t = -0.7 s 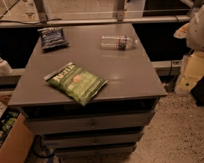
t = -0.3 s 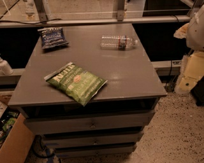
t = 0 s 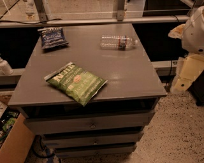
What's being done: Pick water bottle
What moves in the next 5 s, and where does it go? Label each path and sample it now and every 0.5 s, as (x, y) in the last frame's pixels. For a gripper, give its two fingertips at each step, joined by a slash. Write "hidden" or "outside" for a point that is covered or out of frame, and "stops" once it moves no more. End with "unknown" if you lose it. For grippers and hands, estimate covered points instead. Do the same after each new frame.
clear plastic water bottle: (119, 42) (119, 42) (119, 42) (119, 42) (119, 42) (119, 42) (119, 42) (119, 42) (119, 42) (112, 44) (101, 47)
robot gripper: (175, 92)/(169, 35) (154, 79)/(147, 27) (136, 66)/(129, 20) (125, 57)/(119, 14) (124, 56)/(120, 13) (119, 55)/(119, 17) (115, 53)/(117, 22) (111, 52)/(116, 27) (110, 51)/(114, 34) (105, 50)/(108, 37) (95, 53)/(97, 39)

